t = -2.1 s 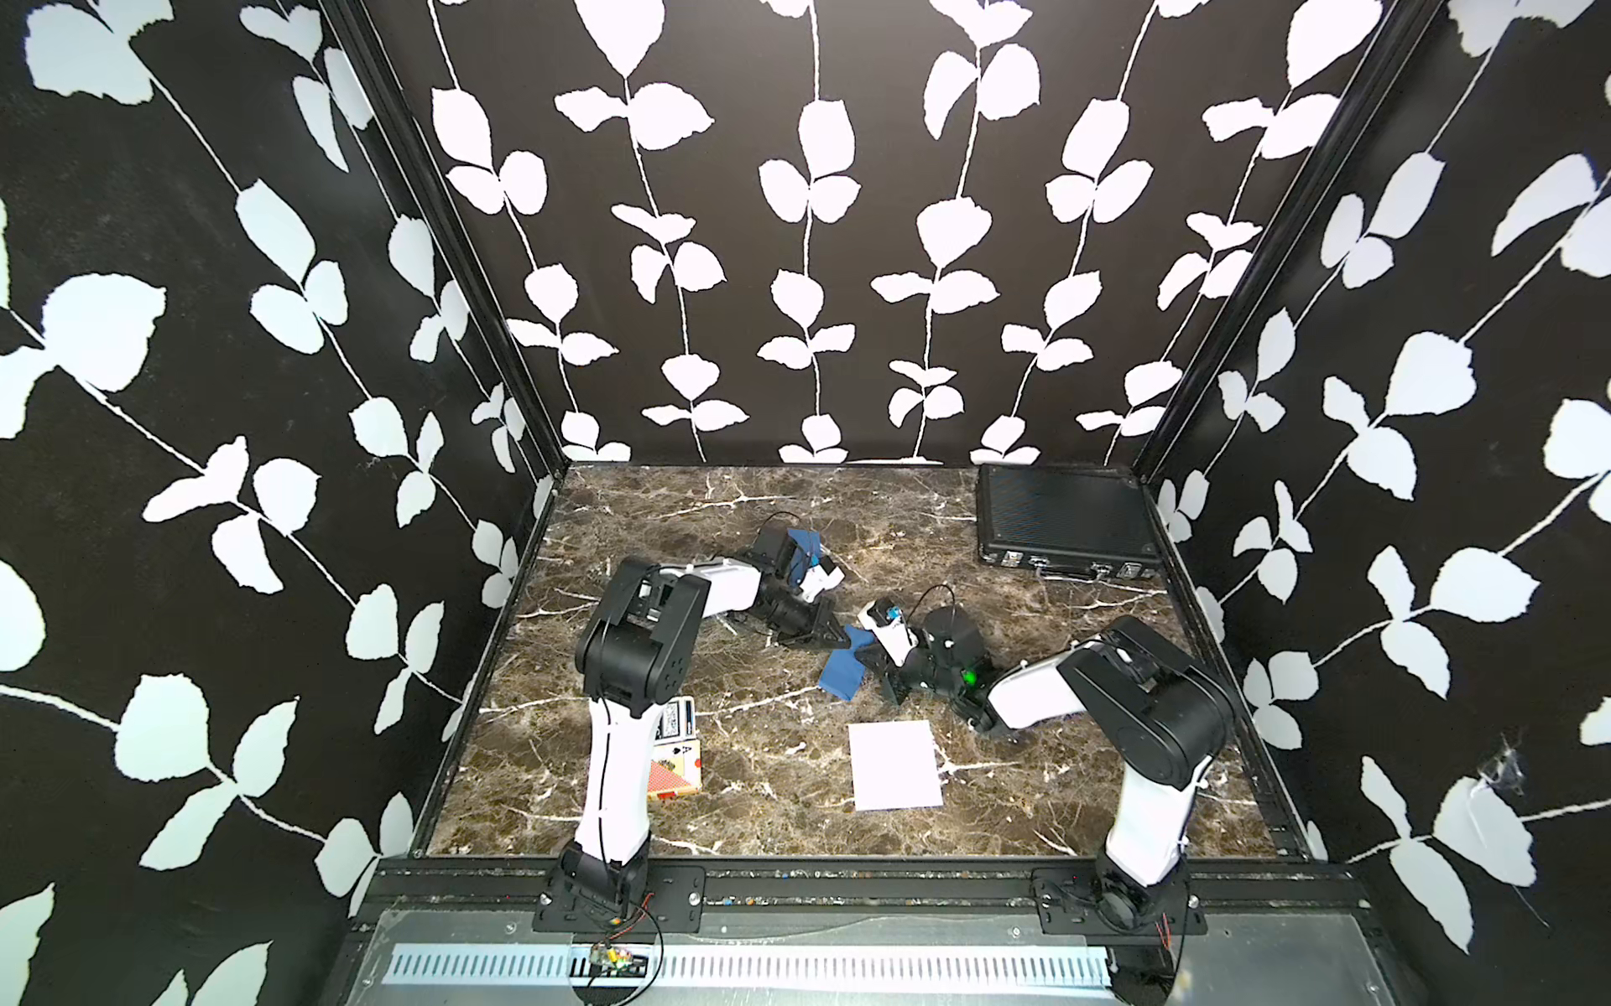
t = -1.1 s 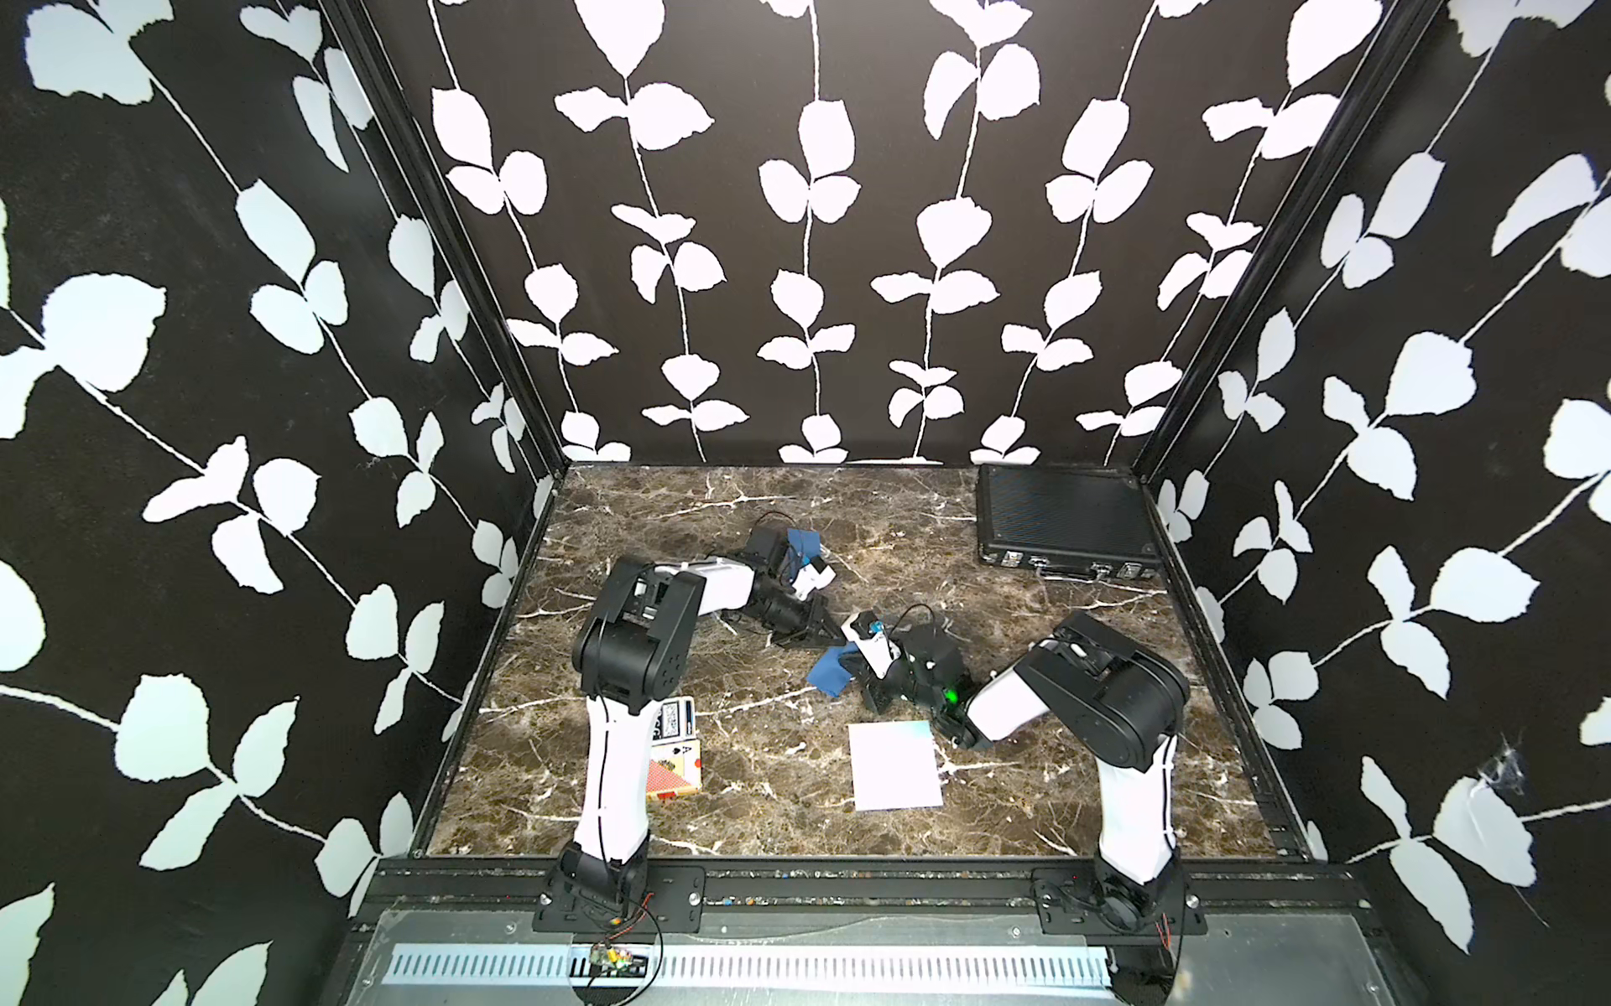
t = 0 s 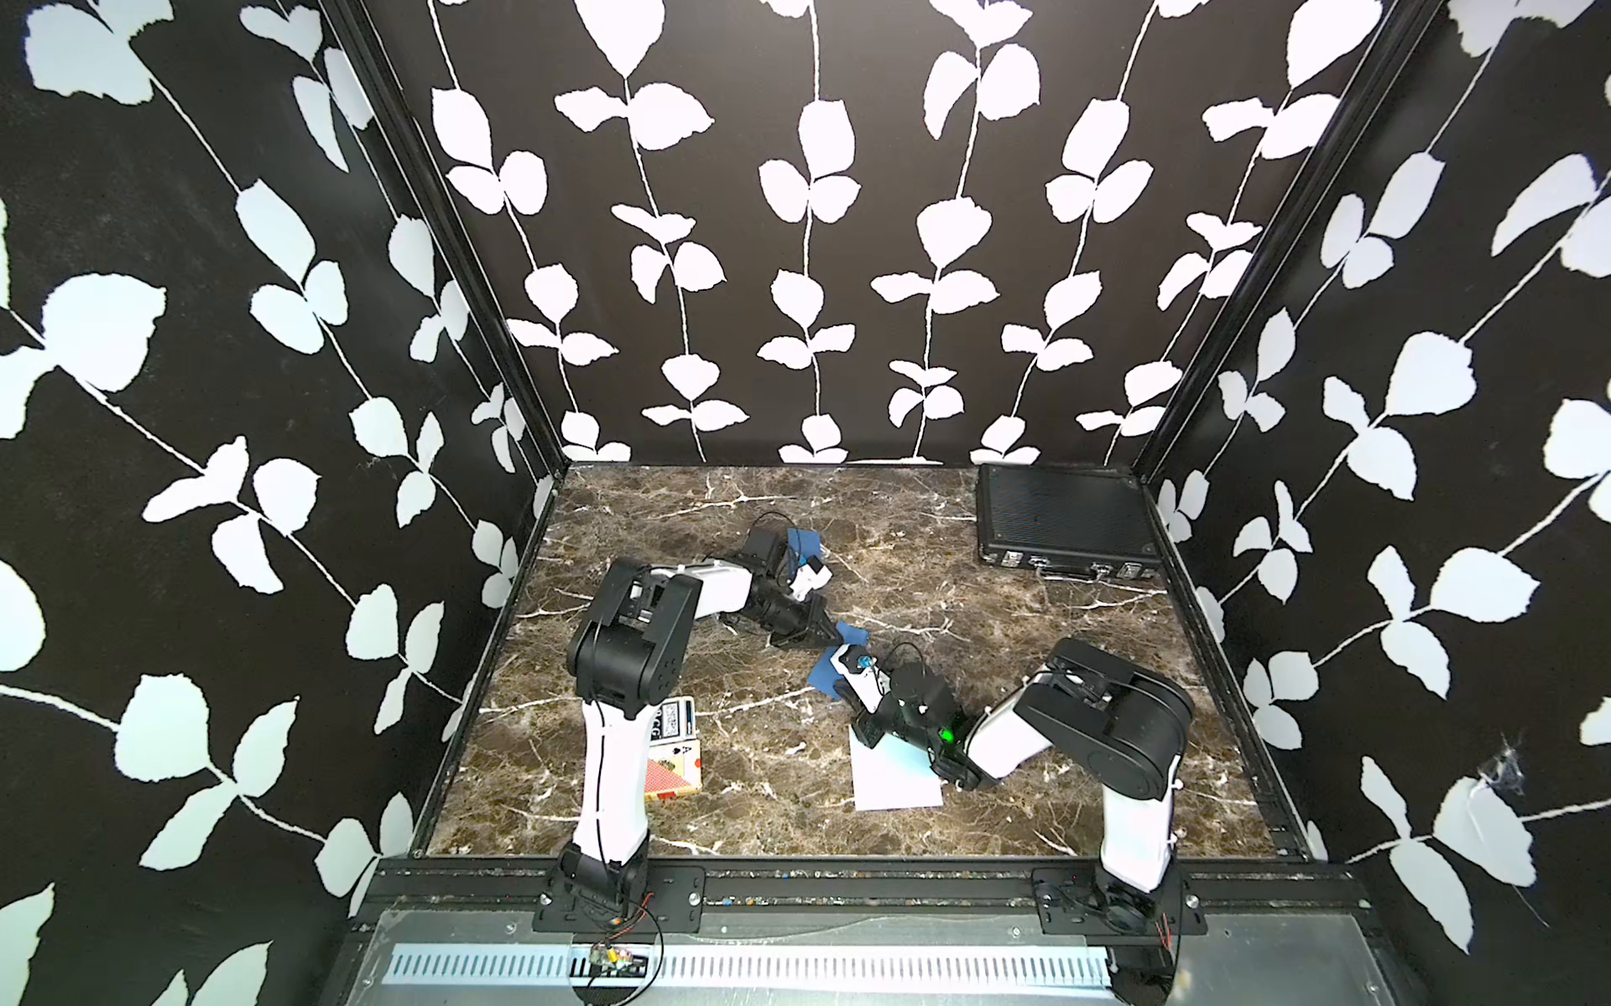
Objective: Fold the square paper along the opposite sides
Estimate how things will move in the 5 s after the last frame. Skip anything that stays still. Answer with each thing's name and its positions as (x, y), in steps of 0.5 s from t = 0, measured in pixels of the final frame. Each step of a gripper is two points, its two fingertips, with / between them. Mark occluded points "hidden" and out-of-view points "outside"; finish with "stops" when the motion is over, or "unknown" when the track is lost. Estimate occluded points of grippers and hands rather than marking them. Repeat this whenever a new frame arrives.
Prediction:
robot's right gripper: (834, 690)/(834, 690) (846, 699)/(846, 699) (835, 647)/(835, 647) (838, 647)/(838, 647) (853, 644)/(853, 644) (839, 634)/(839, 634) (841, 633)/(841, 633) (858, 629)/(858, 629) (835, 653)/(835, 653) stops

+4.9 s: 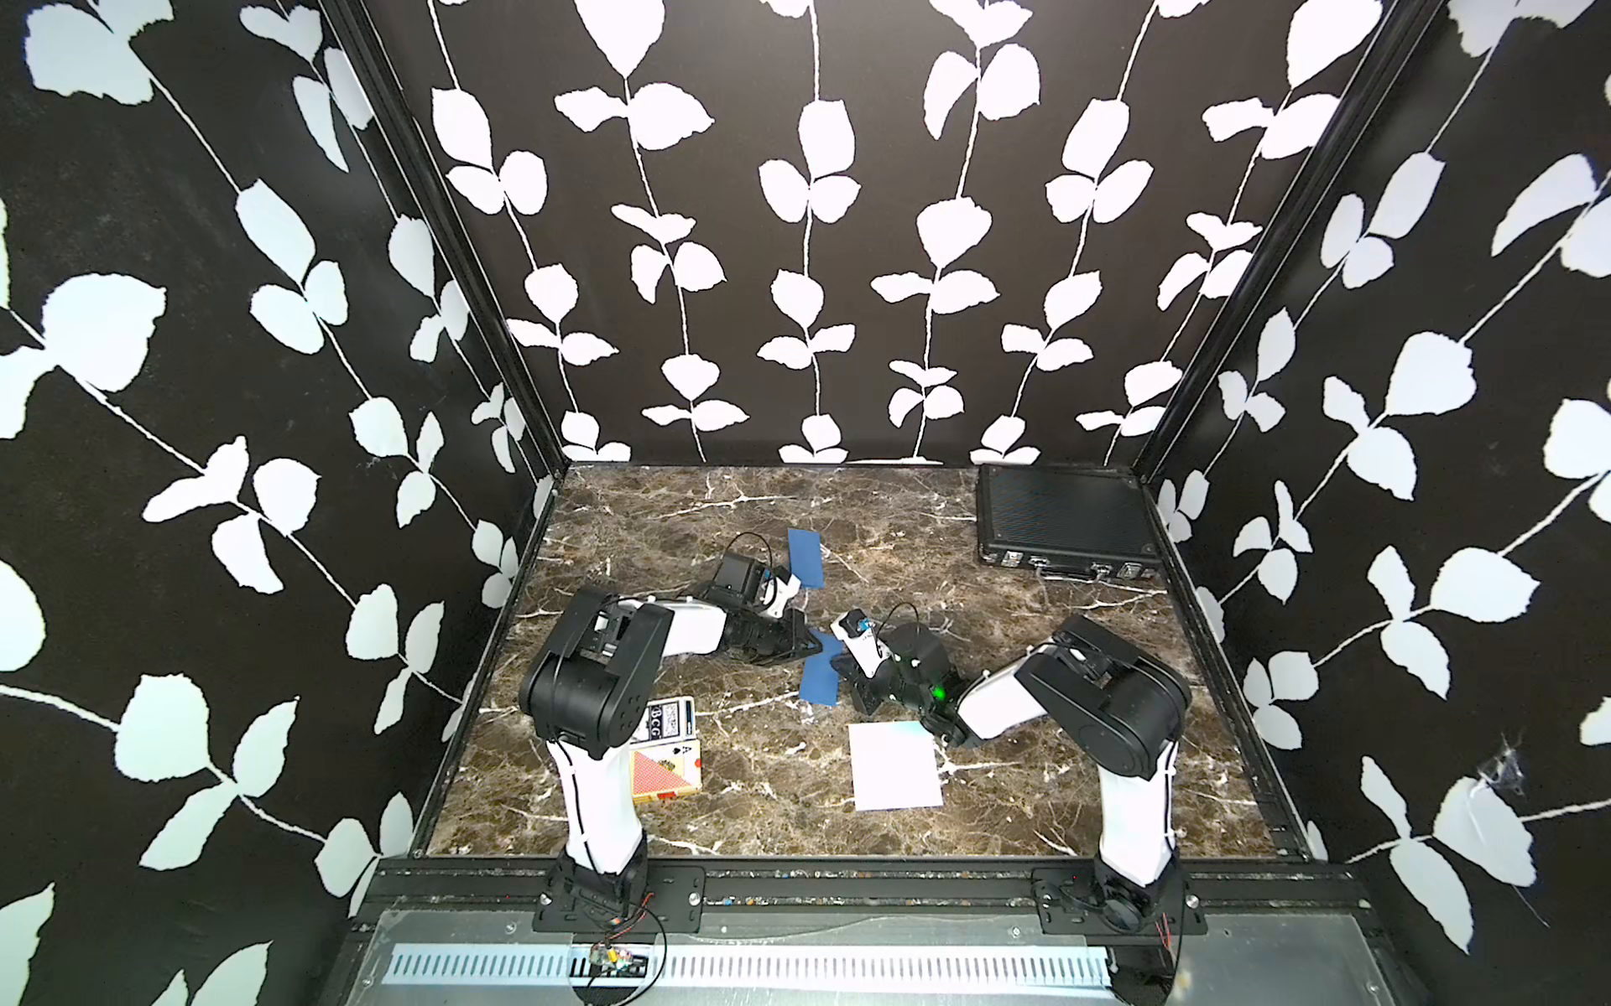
robot's right gripper: (831, 663)/(831, 663) (822, 667)/(822, 667) (820, 671)/(820, 671) (824, 682)/(824, 682) (824, 692)/(824, 692) (826, 710)/(826, 710) (818, 631)/(818, 631) (817, 639)/(817, 639) (825, 636)/(825, 636) stops

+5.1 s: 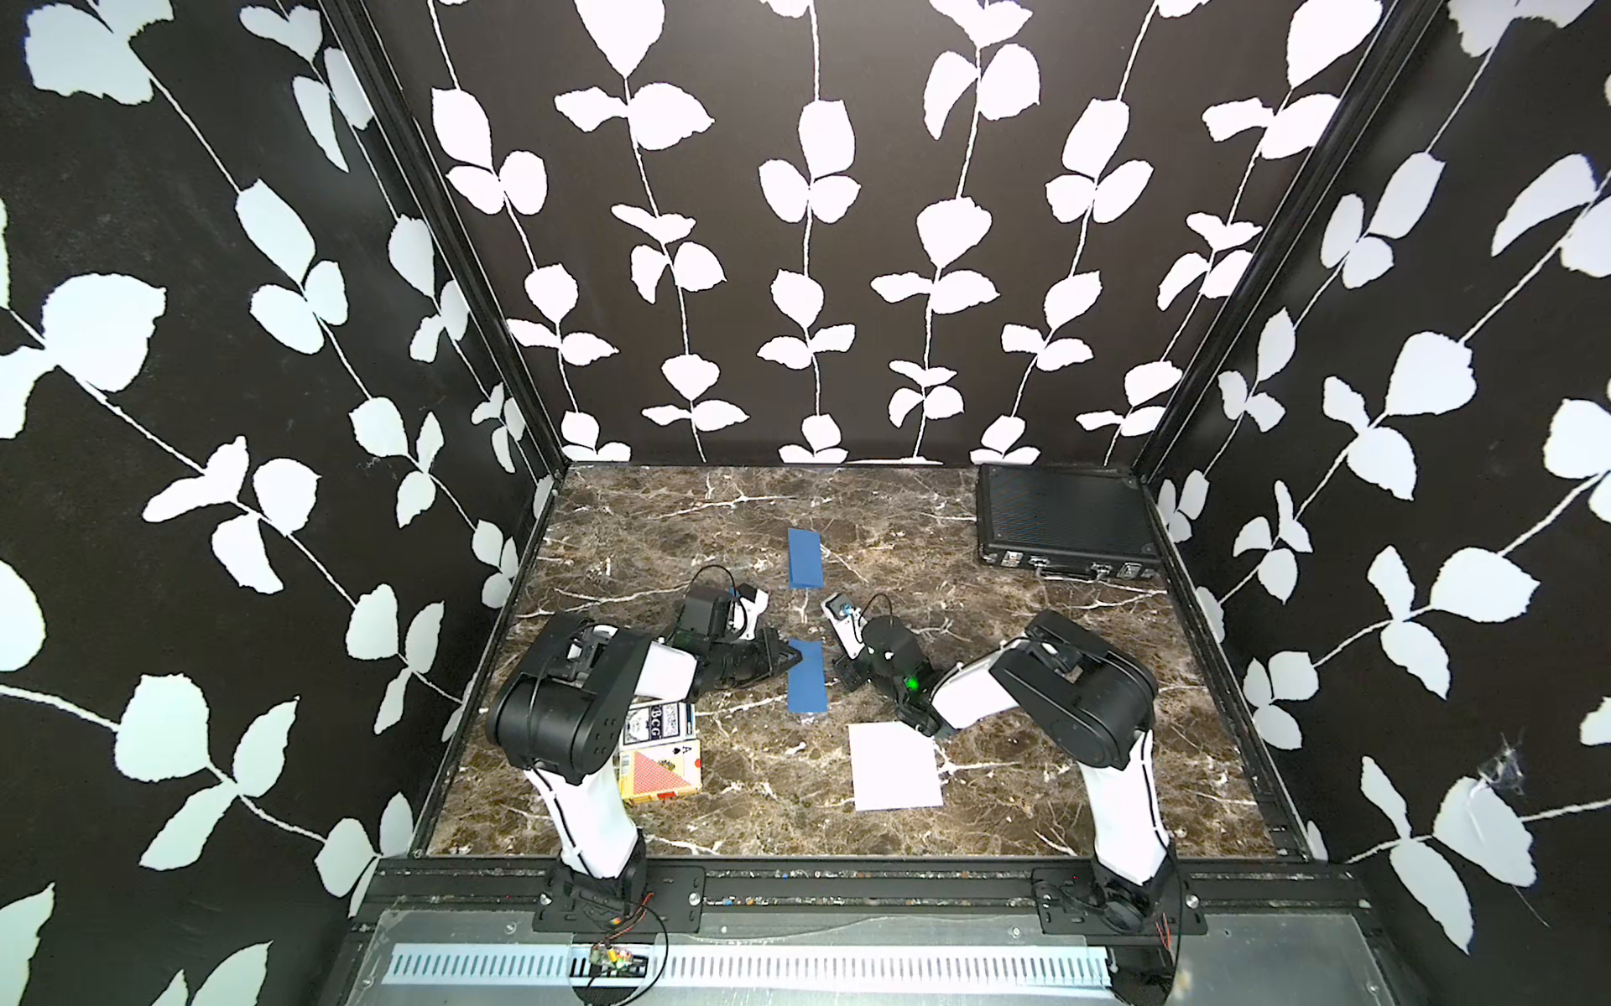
dark blue paper: (805, 677) (808, 674) (806, 670) (800, 667) (795, 666) (793, 666) (792, 663) (796, 639) (822, 589) (826, 578) (834, 569)
robot's left gripper: (798, 659)/(798, 659) (799, 654)/(799, 654) (798, 652)/(798, 652) (787, 647)/(787, 647) (788, 646)/(788, 646) (787, 646)/(787, 646) (787, 645)/(787, 645) (787, 625)/(787, 625) (817, 569)/(817, 569) stops
robot's right gripper: (835, 630)/(835, 630) (806, 656)/(806, 656) (822, 660)/(822, 660) (825, 667)/(826, 667) (805, 666)/(805, 665) (809, 679)/(809, 678) (808, 702)/(809, 701) (847, 647)/(854, 645) (848, 620)/(855, 630) (848, 588)/(852, 597) (848, 592)/(848, 593)

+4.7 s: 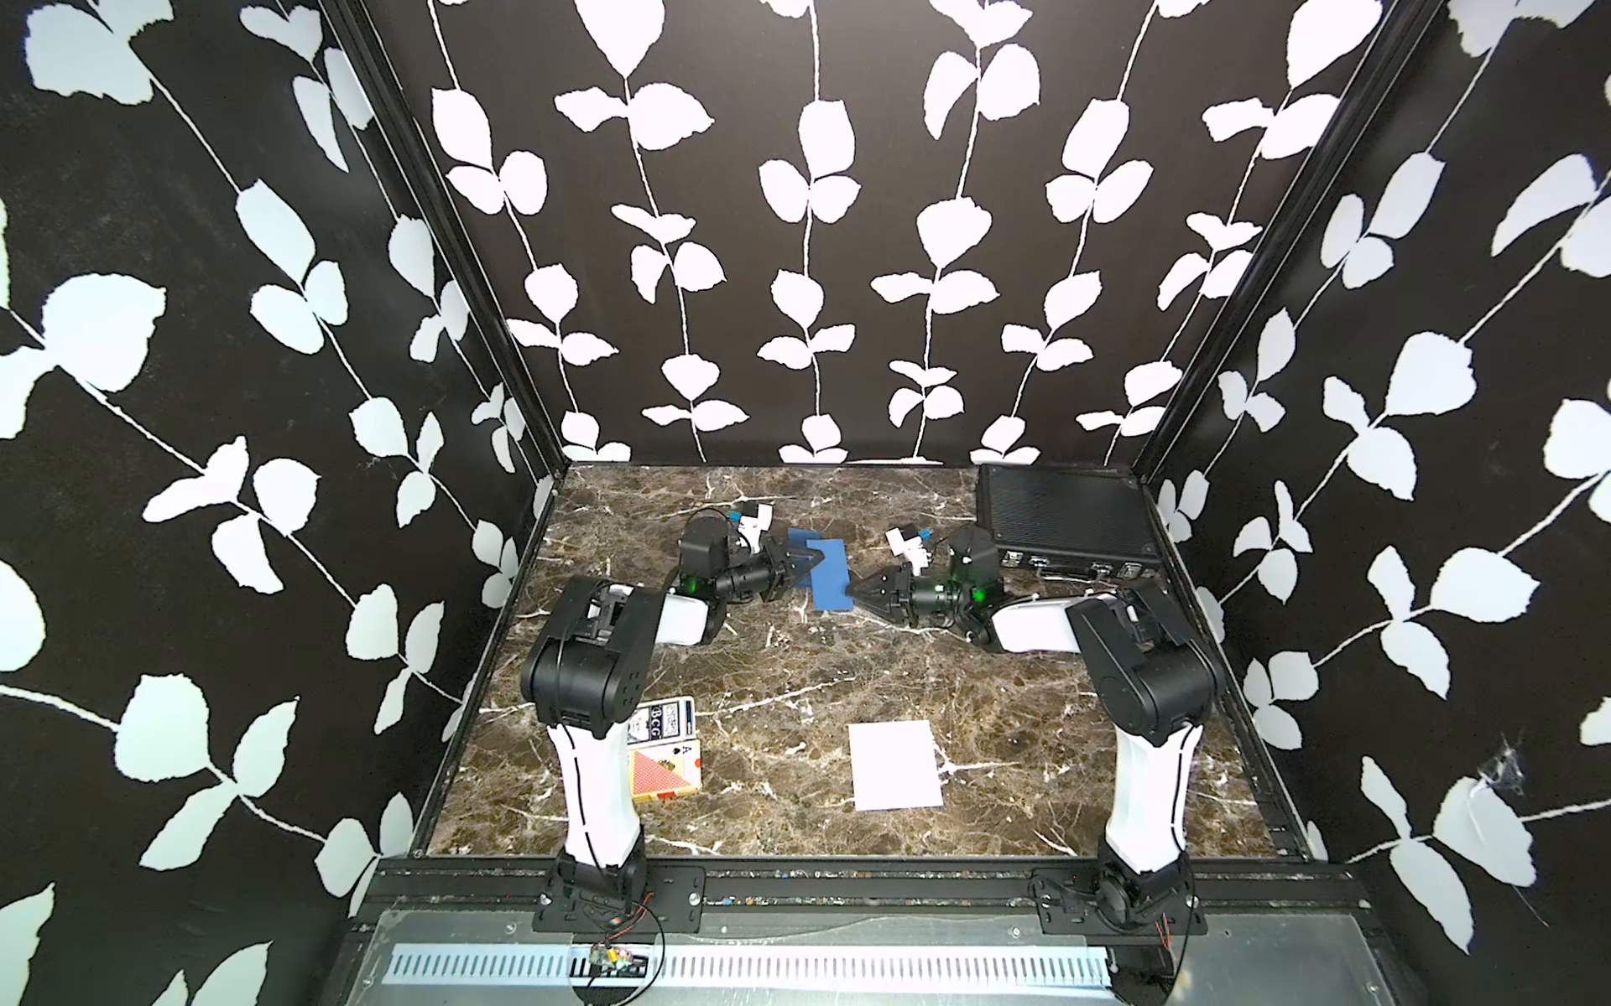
pale blue square paper: (894, 765) (894, 765) (894, 765) (894, 765) (894, 765) (894, 765) (890, 752) (871, 692) (861, 671) stops
robot's left gripper: (823, 557)/(823, 556) (824, 562)/(824, 562) (811, 577)/(825, 563) (804, 583)/(822, 569) (805, 581)/(822, 567) (813, 601)/(833, 589) (813, 644)/(843, 635) (801, 644)/(831, 634) (796, 647)/(826, 637) (792, 664)/(830, 654) (815, 659)/(852, 647)
robot's right gripper: (847, 590)/(850, 597) (848, 593)/(848, 593) (859, 570)/(859, 570) (863, 570)/(864, 570) (864, 565)/(874, 573) (902, 616)/(918, 618) (912, 764)/(938, 751) (889, 697)/(917, 690) (875, 665)/(901, 655) (889, 645)/(914, 651) (868, 654)/(887, 661)

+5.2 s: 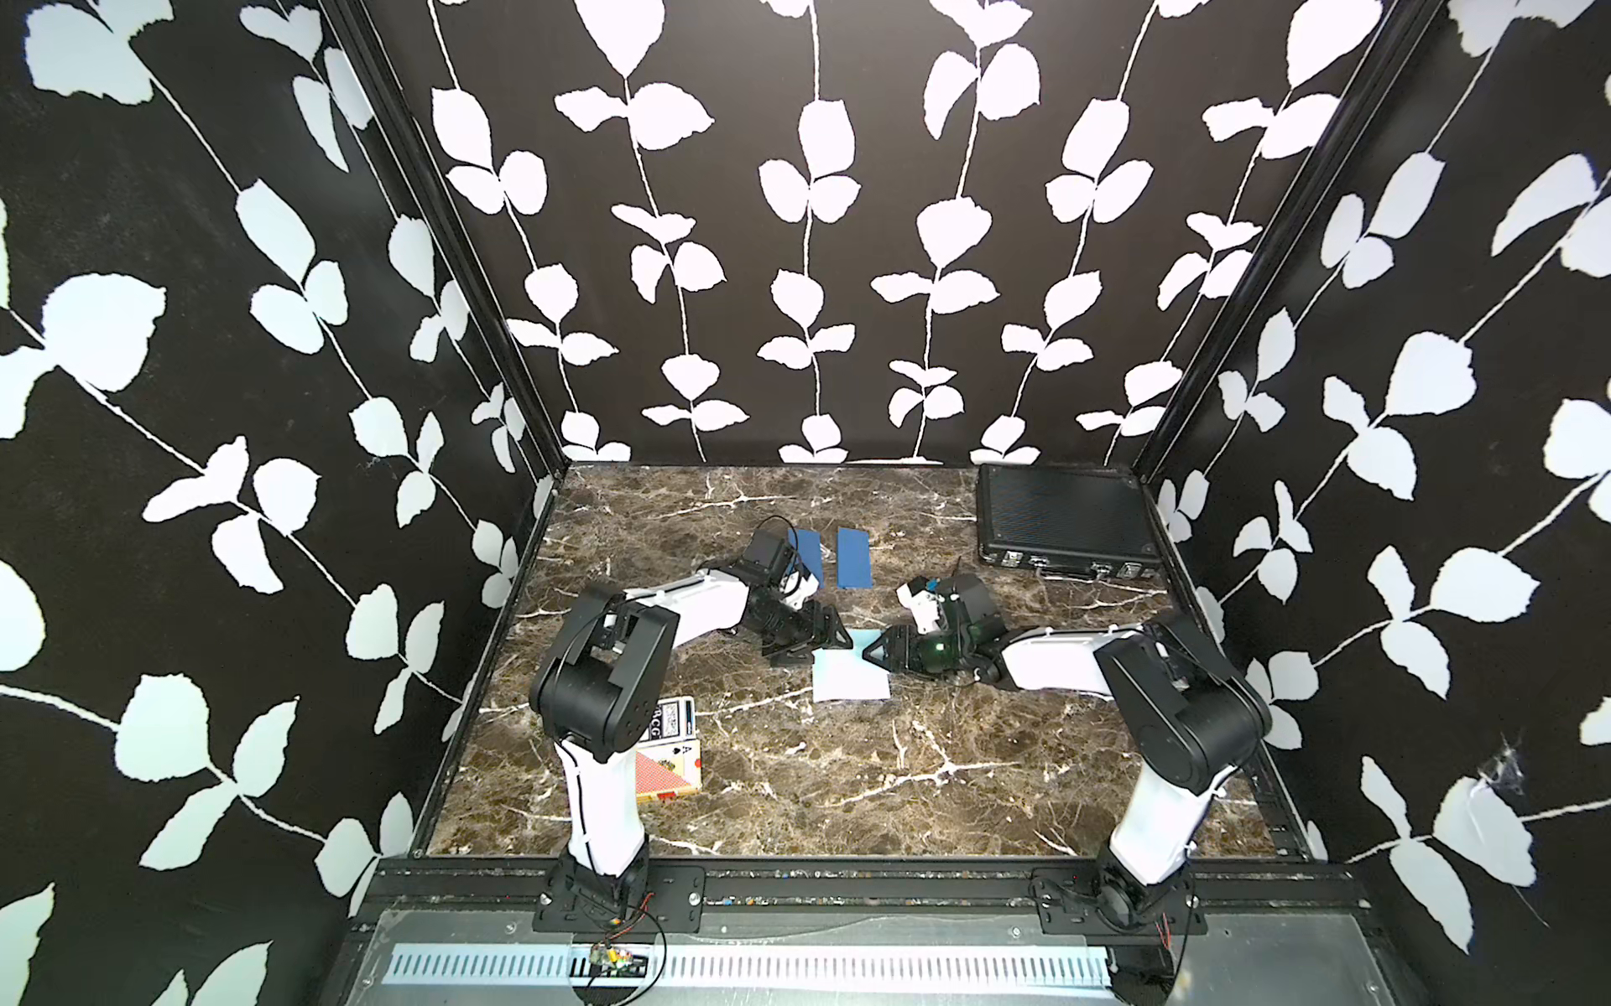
pale blue square paper: (851, 664) (849, 660) (847, 660) (844, 663) (840, 665) (860, 618) (869, 604) (870, 604) (867, 601) (860, 590) (851, 604)
robot's left gripper: (816, 659)/(852, 646) (818, 659)/(840, 651) (813, 661)/(843, 651) (818, 663)/(836, 656) (820, 667)/(828, 664) (843, 611)/(849, 608) (849, 601)/(853, 598) (849, 600)/(853, 597) (838, 604)/(848, 598) (817, 590)/(839, 575) (823, 583)/(832, 577)
robot's right gripper: (865, 654)/(883, 661) (856, 654)/(873, 660) (853, 656)/(870, 662) (852, 657)/(868, 664) (860, 658)/(876, 665) (883, 590)/(891, 602) (886, 583)/(891, 597) (874, 586)/(875, 597) (873, 585)/(873, 585) (873, 566)/(873, 566) (867, 582)/(867, 582)

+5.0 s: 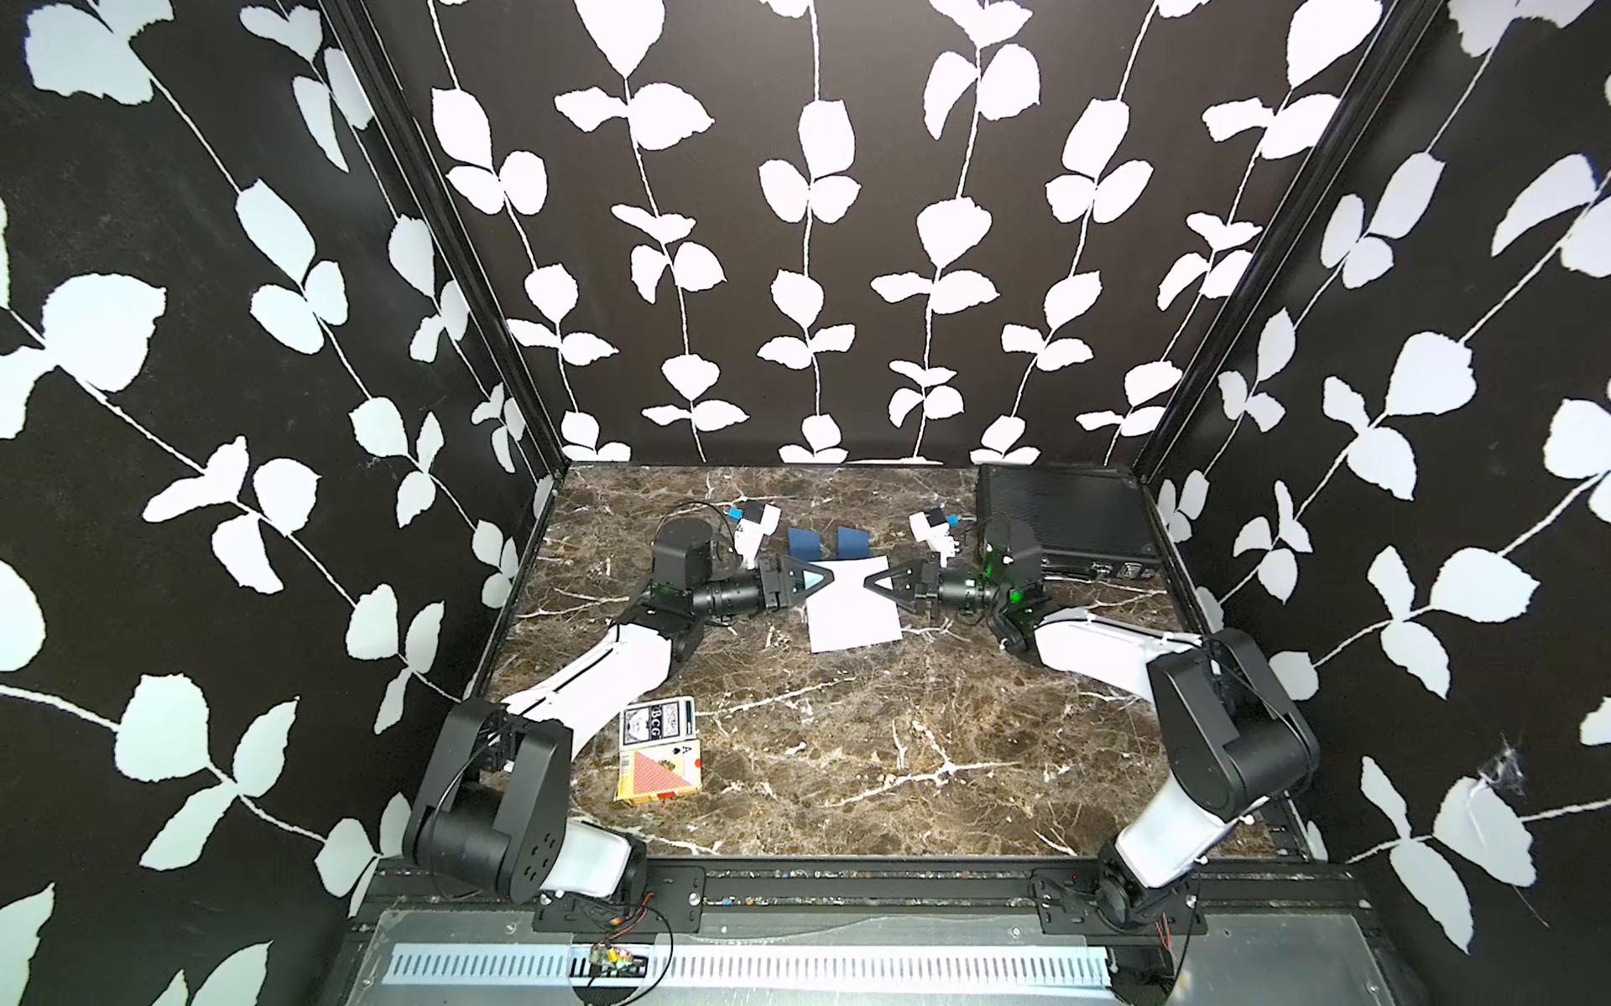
robot's right gripper: (867, 582)/(867, 582) (869, 583)/(869, 583) (871, 595)/(877, 602) (849, 590)/(852, 598) (873, 592)/(875, 600) (887, 590)/(889, 598) (870, 603)/(874, 612) (837, 595)/(842, 603) (828, 588)/(830, 593) stops

